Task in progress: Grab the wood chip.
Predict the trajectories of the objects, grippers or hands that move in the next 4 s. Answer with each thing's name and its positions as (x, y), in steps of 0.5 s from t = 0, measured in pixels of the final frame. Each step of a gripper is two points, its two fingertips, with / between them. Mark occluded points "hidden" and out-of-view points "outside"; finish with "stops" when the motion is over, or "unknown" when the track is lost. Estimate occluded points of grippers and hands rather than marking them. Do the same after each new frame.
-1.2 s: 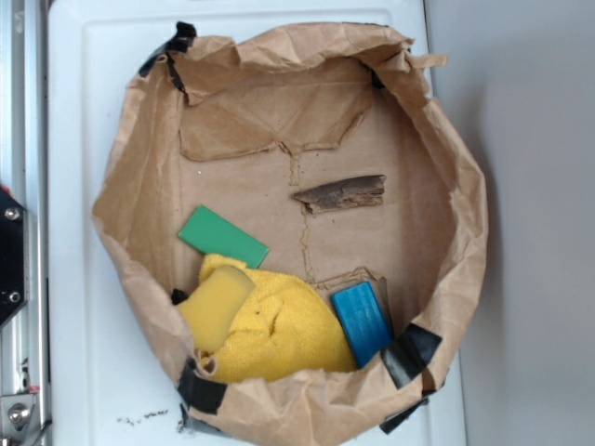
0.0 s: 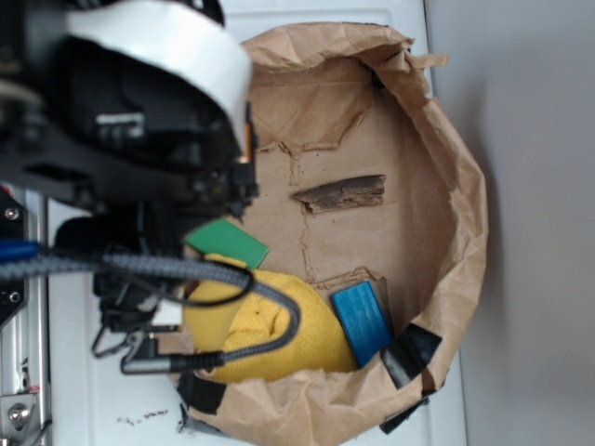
black robot gripper: (139, 163)/(218, 172) (209, 166)/(282, 174) (262, 168)/(330, 175) (289, 168)/(353, 175) (316, 169)/(377, 175) (311, 173)/(364, 178) (327, 171)/(377, 171) (346, 170)/(389, 170) (358, 170)/(395, 170)

